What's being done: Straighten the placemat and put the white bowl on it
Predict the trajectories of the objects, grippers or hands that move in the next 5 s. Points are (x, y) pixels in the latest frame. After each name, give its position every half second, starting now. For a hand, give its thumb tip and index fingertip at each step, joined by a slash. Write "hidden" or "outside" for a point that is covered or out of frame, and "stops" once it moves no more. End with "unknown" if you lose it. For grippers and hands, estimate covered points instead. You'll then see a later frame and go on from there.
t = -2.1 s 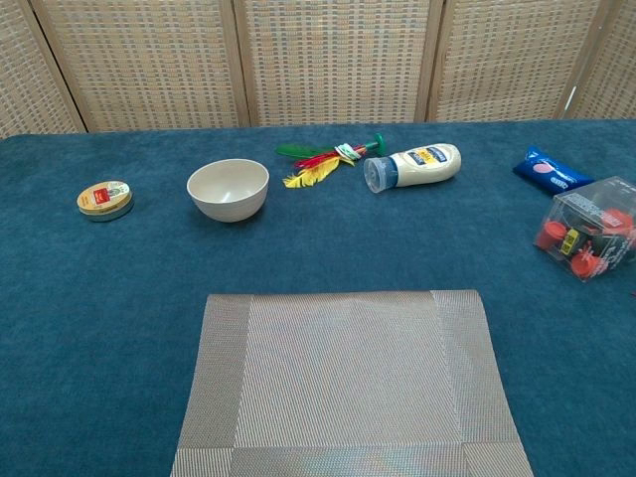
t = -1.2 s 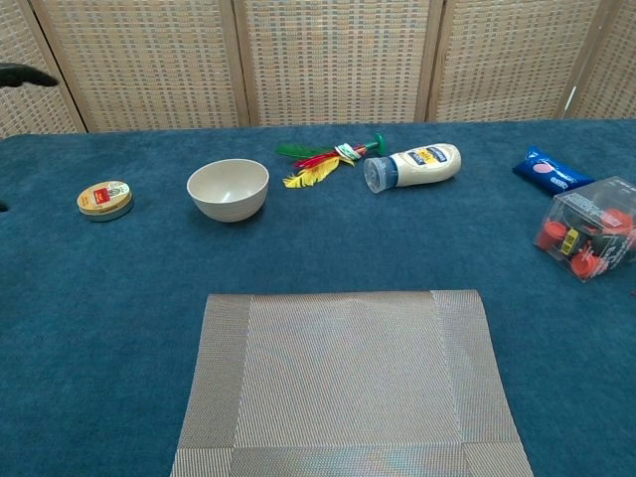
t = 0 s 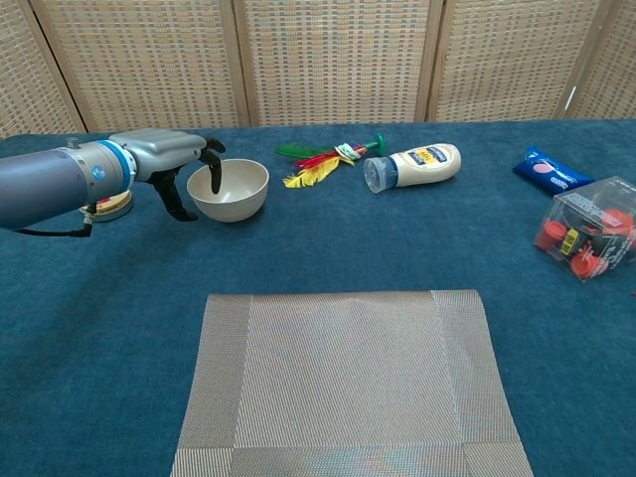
white bowl: (229, 190) (231, 179) (132, 154) (26, 195) (3, 250) stops
left robot hand: (195, 218)/(216, 192) (203, 199)/(212, 181) (104, 177)/(111, 159) outside outside (0, 283)/(48, 233) (62, 406)/(99, 371) (114, 470)/(145, 458) (152, 475)/(182, 475) (183, 475)/(206, 475) (201, 475)/(216, 475)

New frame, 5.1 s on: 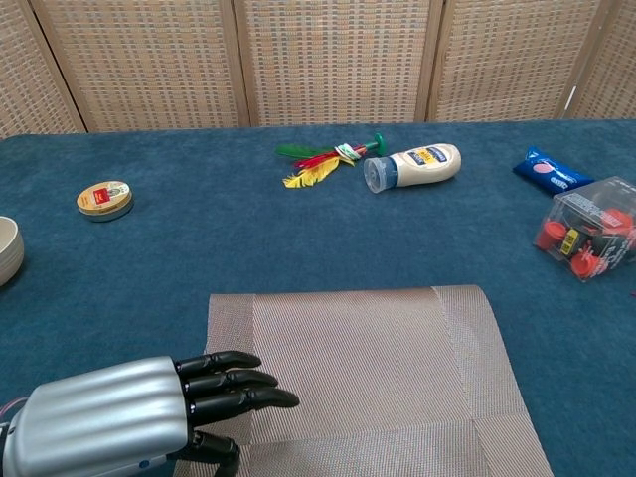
grey woven placemat: (358, 387) (360, 385) (363, 383) (365, 379) (350, 372) (335, 311) (277, 307) stops
left robot hand: (204, 475)/(218, 475) (205, 475)/(216, 475) (207, 475)/(214, 475) (237, 424)/(244, 422) (276, 236)/(281, 229) (201, 153)/(204, 147) (100, 170)/(97, 136) (50, 160)/(21, 66) outside outside outside
right robot hand: outside outside outside outside outside outside outside outside (566, 367)/(461, 271) (492, 389)/(391, 307) (466, 389)/(368, 313)

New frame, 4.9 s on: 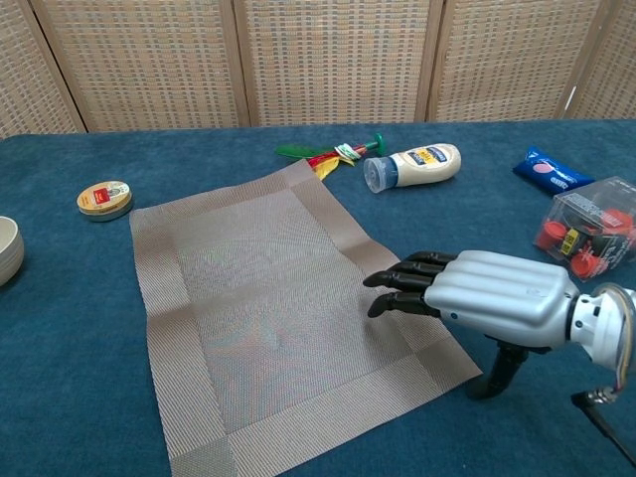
grey woven placemat: (280, 311) (276, 310) (269, 308) (273, 311) (285, 320) (395, 342) (429, 314) (430, 281) stops
right robot hand: (470, 392)/(371, 315) (450, 380)/(357, 304) (424, 352)/(360, 309) (434, 339)/(419, 333) (456, 345)/(450, 347) (601, 332)/(594, 328) (572, 210)/(550, 207) (537, 160)/(514, 157) (603, 107)/(515, 91) (634, 80)/(597, 37) outside

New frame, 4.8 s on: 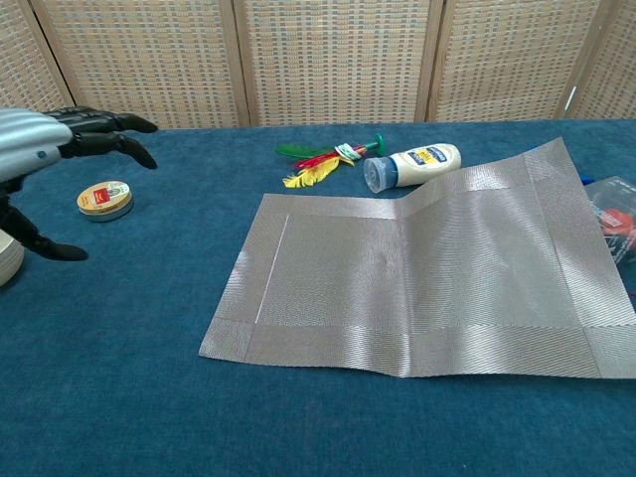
grey woven placemat: (429, 277) (429, 277) (429, 277) (431, 276) (434, 275) (434, 275) (424, 282) (374, 311) (329, 337) (311, 343) (310, 344)
left robot hand: (85, 255)/(155, 167) (175, 304)/(242, 252) (198, 335)/(265, 291) (218, 332)/(283, 289) (239, 316)/(277, 301) (237, 322)/(243, 324) (227, 326)/(234, 327) (165, 358)/(176, 359) (103, 402)/(113, 406) (69, 379)/(80, 372) (26, 291)/(42, 240)

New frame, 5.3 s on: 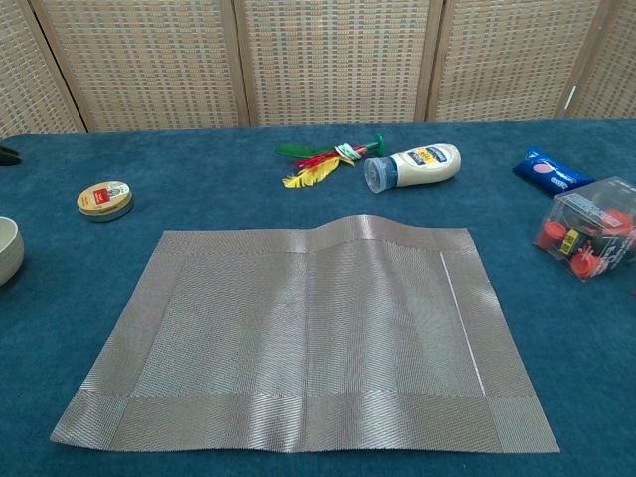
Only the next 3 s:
white bowl: (5, 251) (5, 251) (7, 250) (14, 202) (180, 206) (327, 287) (316, 301)
left robot hand: (0, 238)/(19, 161) outside outside outside (134, 237)/(140, 232) (273, 309)/(279, 304) (259, 345)/(305, 303)

